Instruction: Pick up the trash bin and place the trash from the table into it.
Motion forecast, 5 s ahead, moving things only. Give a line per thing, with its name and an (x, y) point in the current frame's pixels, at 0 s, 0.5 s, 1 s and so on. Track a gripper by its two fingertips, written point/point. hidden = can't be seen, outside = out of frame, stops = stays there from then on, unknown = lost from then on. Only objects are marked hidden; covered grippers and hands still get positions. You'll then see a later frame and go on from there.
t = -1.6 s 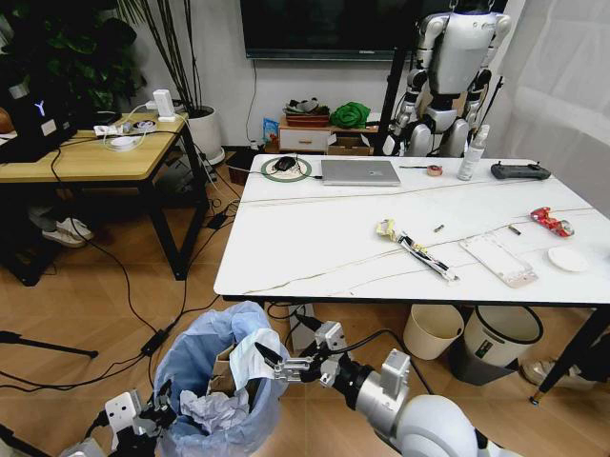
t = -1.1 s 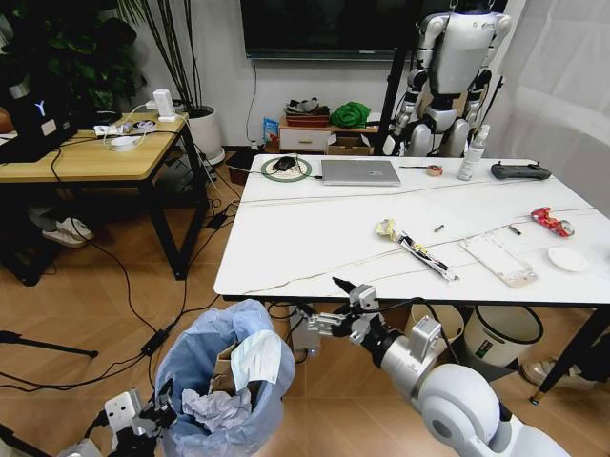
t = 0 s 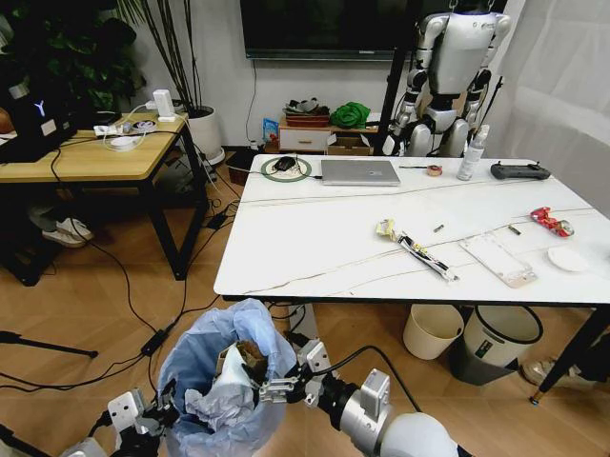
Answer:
light blue face mask: (234, 379) (234, 385) (234, 391) (234, 397) (234, 396) (234, 396) (235, 397) (237, 399) (239, 400) (243, 402) (248, 401)
long black and white snack wrapper: (427, 257) (427, 257) (427, 257) (427, 257) (427, 257) (428, 257) (359, 280) (272, 308) (204, 331) (210, 332) (221, 389)
robot's left gripper: (172, 383)/(172, 383) (174, 383)/(174, 383) (175, 383)/(175, 382) (171, 381)/(171, 381) (170, 380)/(170, 380) (170, 380)/(170, 380) (172, 381)/(172, 381) (173, 380)/(174, 379) (180, 381)/(180, 381) stops
robot's right gripper: (284, 336)/(249, 365) (311, 295)/(276, 318) (411, 251)/(377, 261) (449, 252)/(417, 259) (448, 265)/(425, 270) (436, 267)/(430, 268) (402, 247)/(402, 247) (262, 313)/(261, 314) (226, 352)/(225, 354) (232, 352)/(228, 357) (249, 337)/(226, 365)

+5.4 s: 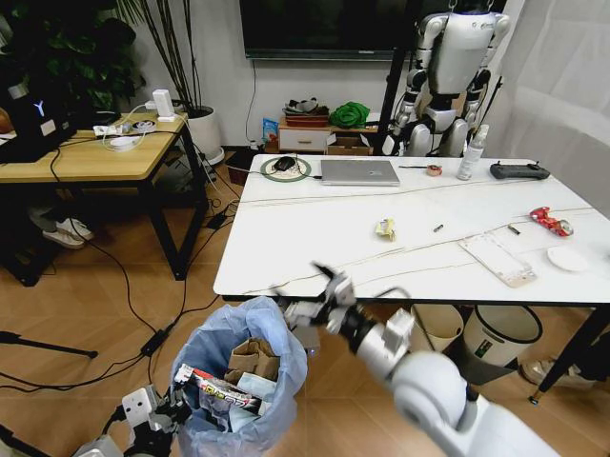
trash bin with blue liner: (238, 378) (235, 378) (235, 378) (234, 378) (234, 378) (234, 378) (234, 377) (237, 376) (243, 377) (252, 379) (261, 384)
light blue face mask: (251, 400) (249, 400) (248, 400) (247, 399) (247, 399) (248, 398) (247, 397) (248, 397) (251, 399) (256, 401) (263, 407)
long black and white snack wrapper: (221, 389) (218, 390) (218, 390) (217, 390) (216, 389) (217, 389) (218, 387) (219, 385) (222, 383) (228, 383) (236, 386)
small yellow wrapper: (386, 229) (386, 229) (386, 229) (385, 228) (385, 228) (340, 214) (232, 300) (238, 358) (260, 386) (266, 389) (273, 396)
flat translucent plastic package: (498, 259) (498, 259) (498, 259) (498, 259) (498, 259) (498, 259) (498, 259) (498, 259) (498, 259) (498, 259) (485, 259)
robot's left gripper: (183, 378)/(184, 378) (180, 378)/(181, 378) (179, 378)/(179, 378) (179, 378)/(179, 378) (178, 379)/(179, 379) (179, 378)/(180, 378) (179, 376)/(180, 376) (183, 373)/(183, 373) (188, 370)/(188, 370) (197, 367)/(198, 367) (209, 370)/(209, 370)
robot's right gripper: (314, 263)/(280, 285) (379, 220)/(347, 222) (397, 224)/(368, 225) (394, 228)/(375, 229) (387, 230)/(385, 230) (340, 221)/(340, 221) (218, 333)/(218, 333) (244, 334)/(232, 348) (360, 256)/(328, 266) (443, 287)/(404, 289) (464, 305)/(424, 301)

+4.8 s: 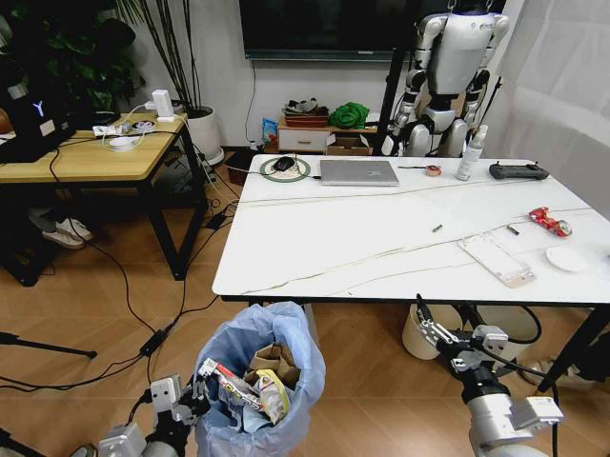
trash bin with blue liner: (259, 383) (263, 385) (268, 387) (272, 388) (272, 388) (272, 388) (266, 385) (261, 383) (259, 381) stops
light blue face mask: (261, 406) (265, 408) (268, 411) (272, 414) (273, 414) (273, 413) (267, 411) (263, 409) (262, 408) stops
long black and white snack wrapper: (234, 386) (238, 388) (242, 390) (246, 392) (247, 393) (247, 392) (241, 390) (237, 389) (235, 388) stops
small yellow wrapper: (272, 395) (275, 398) (279, 401) (283, 405) (285, 405) (284, 404) (278, 401) (274, 399) (273, 396) stops
flat translucent plastic package: (497, 259) (468, 260) (440, 260) (412, 261) (396, 261) (392, 261) stops
small battery: (437, 228) (411, 228) (386, 228) (360, 228) (347, 228) stops
robot's left gripper: (205, 368)/(206, 368) (213, 371)/(214, 371) (215, 373)/(216, 373) (219, 374)/(220, 374) (221, 375)/(221, 375) (221, 375)/(221, 375) (215, 374)/(215, 373) (209, 373)/(209, 373) (206, 372)/(206, 372) stops
robot's right gripper: (460, 303)/(420, 300) (463, 310)/(424, 306) (461, 313)/(422, 309) (461, 313)/(421, 310) (461, 313)/(422, 310) (463, 312)/(424, 309) (464, 289)/(427, 280) (430, 270)/(414, 246) (416, 282)/(398, 260) stops

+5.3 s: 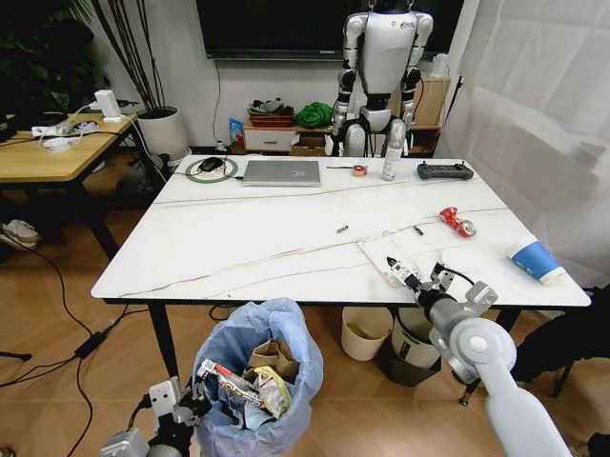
flat translucent plastic package: (390, 260) (387, 256) (383, 252) (386, 250) (386, 246) (386, 242) (385, 241) (384, 253) (383, 261) stops
robot's right gripper: (410, 283)/(389, 263) (405, 281)/(391, 268) (397, 278)/(395, 276) (399, 275)/(399, 275) (400, 267)/(400, 267) (400, 260)/(400, 259) (400, 252)/(400, 252) (408, 266)/(399, 261) (417, 261)/(396, 250) (415, 267)/(393, 257) (407, 271)/(384, 261)

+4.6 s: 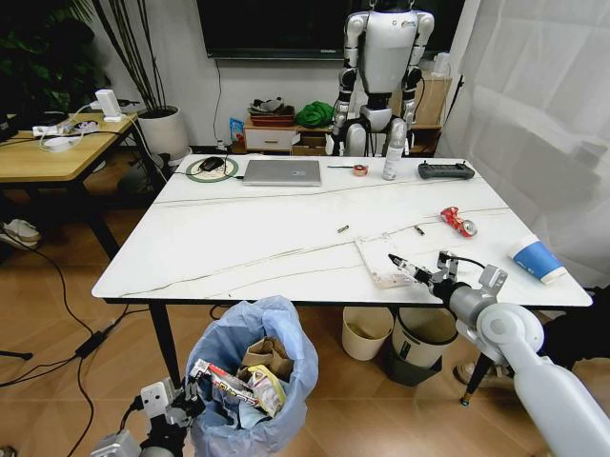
flat translucent plastic package: (383, 261) (378, 260) (374, 258) (368, 252) (363, 245) (350, 247) (310, 282) (269, 317) (237, 346) (245, 354) (253, 362)
robot's right gripper: (415, 268)/(393, 257) (406, 271)/(383, 261) (400, 270)/(388, 265) (374, 273)/(374, 273) (370, 261)/(370, 261) (367, 246)/(367, 246) (311, 256)/(311, 256) (269, 309)/(268, 309) (258, 352)/(258, 353) (272, 344)/(263, 349) (309, 286)/(283, 291)

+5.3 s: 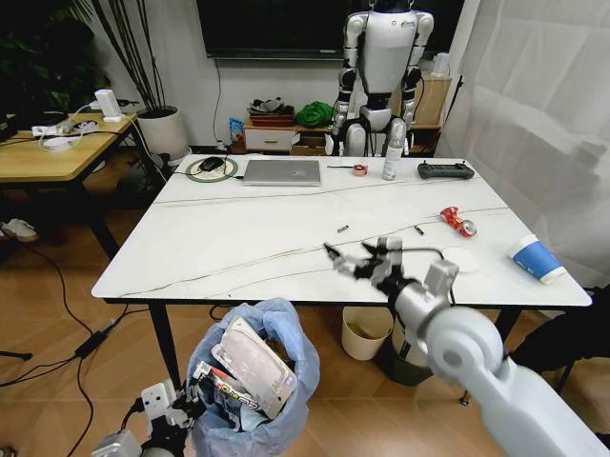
small battery: (343, 228) hidden hidden hidden (343, 228) (342, 227) (342, 228) (340, 228) (340, 228) (325, 211) (267, 252)
robot's right gripper: (360, 245)/(328, 248) (362, 219)/(330, 222) (361, 223)/(332, 224) (356, 227)/(330, 228) (350, 230)/(338, 230) (343, 232)/(343, 232) (342, 229)/(342, 229) (348, 231)/(335, 232) (344, 234)/(342, 234) (343, 233)/(343, 233) (298, 232)/(298, 232)

